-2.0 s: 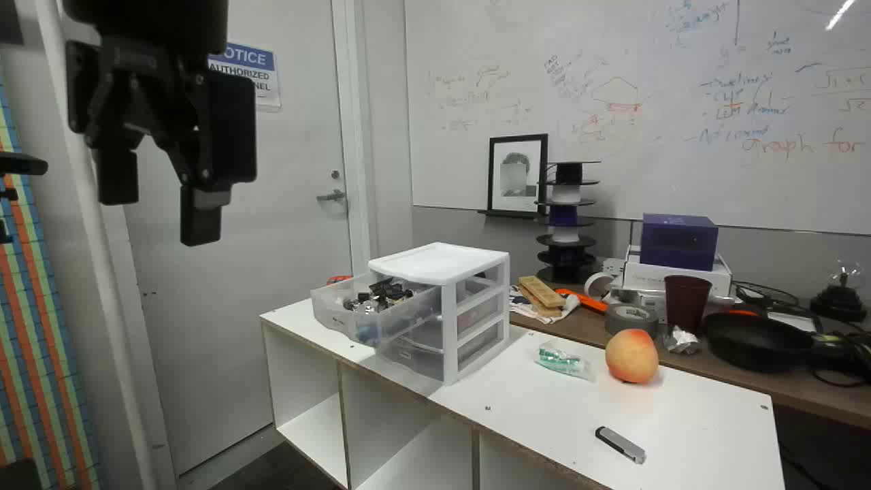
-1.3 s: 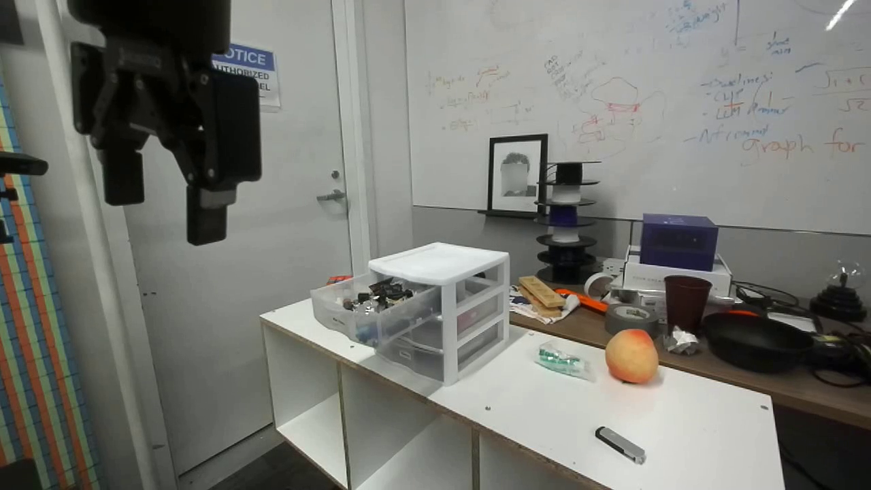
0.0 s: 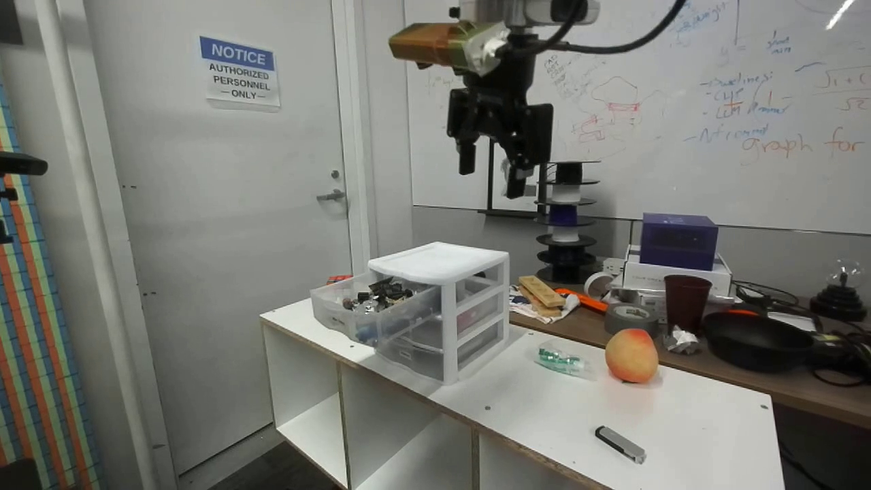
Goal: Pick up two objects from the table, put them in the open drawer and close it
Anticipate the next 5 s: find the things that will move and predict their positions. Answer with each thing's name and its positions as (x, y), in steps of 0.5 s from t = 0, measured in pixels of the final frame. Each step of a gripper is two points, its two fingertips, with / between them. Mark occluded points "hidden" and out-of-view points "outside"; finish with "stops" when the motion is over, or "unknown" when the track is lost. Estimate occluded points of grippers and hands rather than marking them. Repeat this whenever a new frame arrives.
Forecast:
clear plastic bag with green contents: (561, 361) (561, 361) (561, 361) (562, 362) (570, 366) (578, 370) (584, 359) (582, 293) (568, 223) (519, 218) (465, 219)
peach with green leaf: (631, 355) (631, 355) (631, 355) (631, 355) (631, 355) (632, 355) (635, 356) (653, 359) (689, 369) (678, 364) (680, 363)
gripper: (515, 199)/(468, 178) (570, 251)/(540, 223) (578, 308)/(558, 276) (581, 349)/(563, 316) (557, 372)/(541, 341) (561, 380)/(553, 369) (561, 370)/(561, 369) (564, 303)/(563, 303) (550, 235)/(550, 235) (506, 223)/(505, 223) (454, 226)/(454, 226)

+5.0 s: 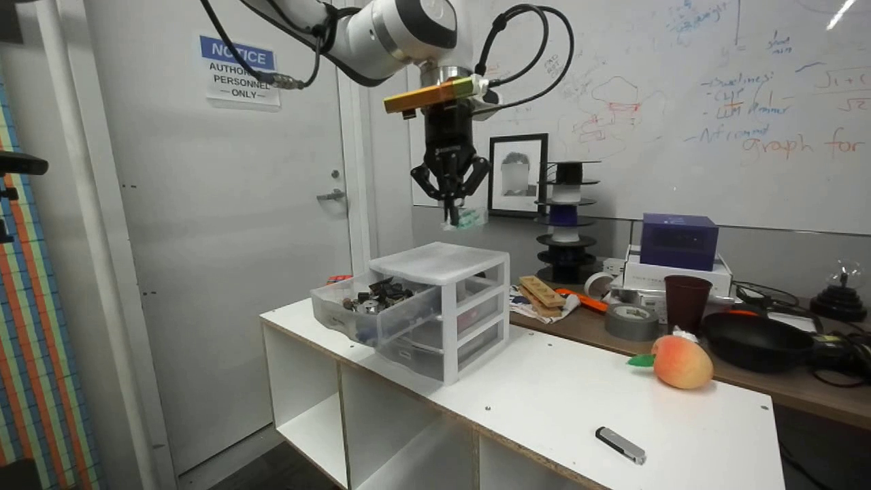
clear plastic bag with green contents: (465, 219) (408, 222) (348, 246) (301, 271) (307, 264) (331, 246) (355, 274) (365, 268) (365, 282) (366, 296) (366, 306)
gripper: (454, 226)/(454, 226) (398, 228)/(397, 228) (334, 250)/(333, 250) (288, 281)/(287, 281) (291, 276)/(289, 276) (315, 261)/(314, 261) (334, 295)/(333, 295) (351, 278)/(350, 278) (361, 280)/(360, 280) (340, 311)/(339, 311) (363, 301)/(342, 294)

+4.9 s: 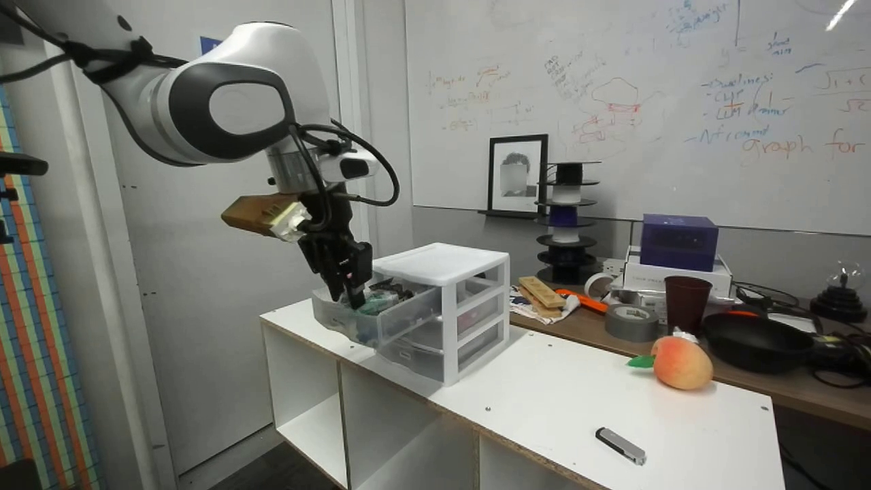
gripper: (358, 305)/(340, 299) (371, 240)/(326, 237) (391, 212)/(326, 204) (426, 222)/(355, 212) (440, 228)/(366, 219) (549, 255)/(469, 258) (613, 347)/(539, 355) (654, 381)/(590, 396) (662, 401)/(605, 419) (661, 423)/(607, 440) (650, 453)/(619, 463)

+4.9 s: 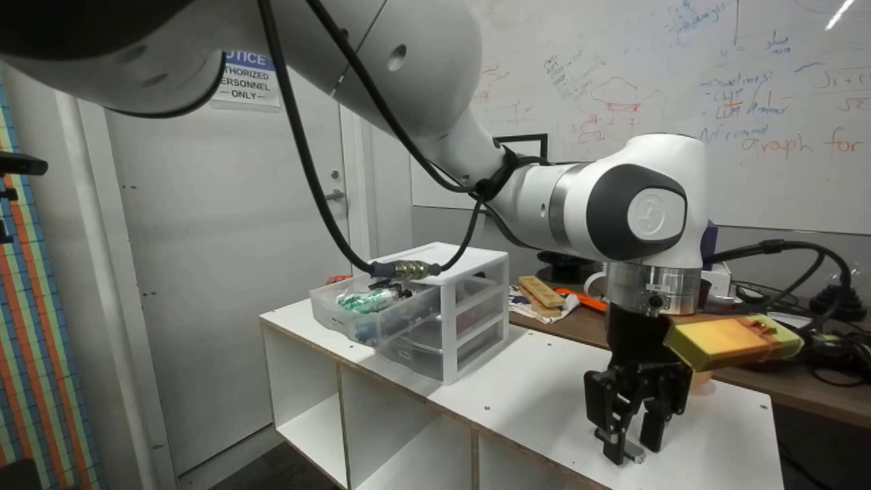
black and silver USB drive: (621, 444) (624, 441) (607, 382) (587, 319) (537, 288) (458, 286) (390, 285) (388, 299) stops
gripper: (651, 453)/(614, 464) (641, 454)/(630, 458) (647, 429)/(636, 434) (619, 329)/(606, 332) (546, 264)/(533, 267) (450, 250)/(438, 253) (406, 282)/(394, 285) (401, 305)/(388, 308) (413, 305)/(379, 313) (416, 245)/(360, 258) (397, 229)/(338, 237)

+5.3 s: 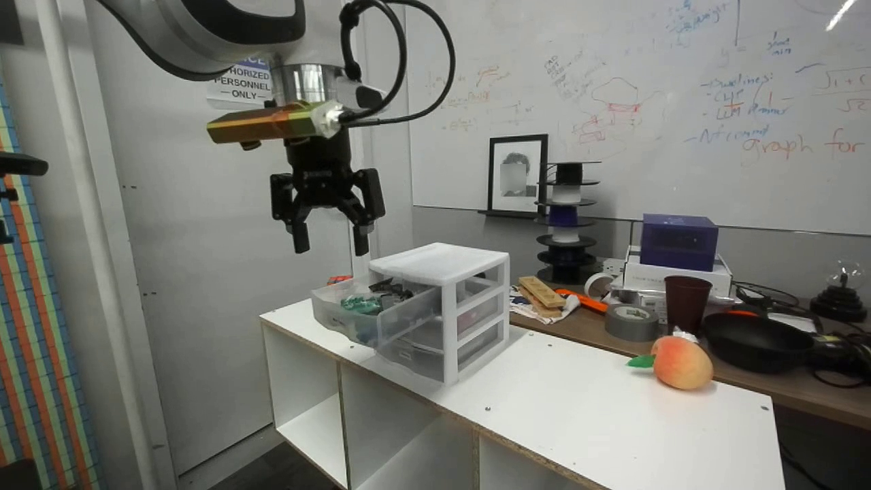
clear plastic bag with green contents: (366, 304) (366, 304) (366, 304) (366, 304) (369, 303) (382, 297) (391, 293) (401, 290) hidden hidden hidden
black and silver USB drive: (389, 304) (389, 304) (389, 304) (389, 304) (392, 303) (404, 297) (413, 293) hidden hidden hidden hidden
translucent plastic drawer: (382, 304) (382, 304) (382, 304) (382, 304) (385, 303) (398, 297) (408, 293) (418, 289) (429, 284) stops
gripper: (362, 254)/(306, 253) (310, 284)/(262, 275) (338, 325)/(290, 316) (332, 355)/(297, 346) (335, 335)/(327, 334) (348, 333)/(347, 333) (364, 338)/(363, 338) (367, 338)/(366, 338) (415, 259)/(415, 259) (428, 233)/(428, 233) (387, 250)/(387, 250)

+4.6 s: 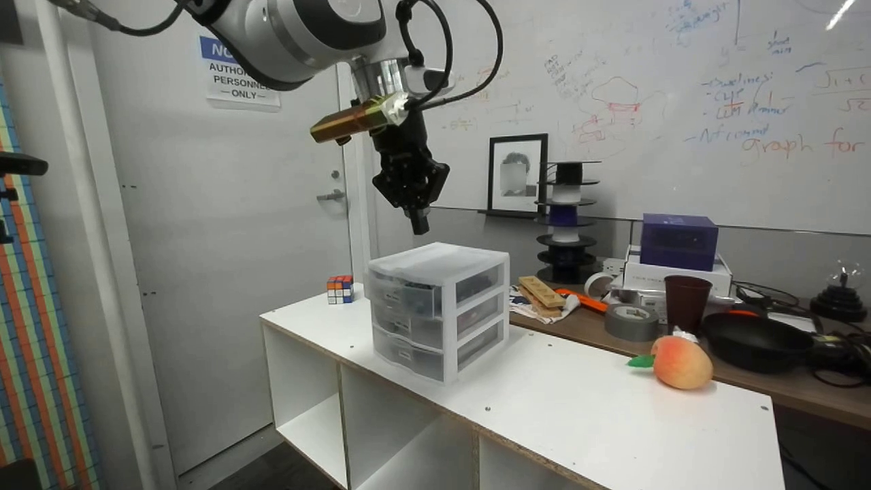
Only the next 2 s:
gripper: (422, 234)/(422, 234) (386, 260)/(385, 260) (398, 313)/(398, 313) (406, 309)/(406, 309) (402, 306)/(401, 306)

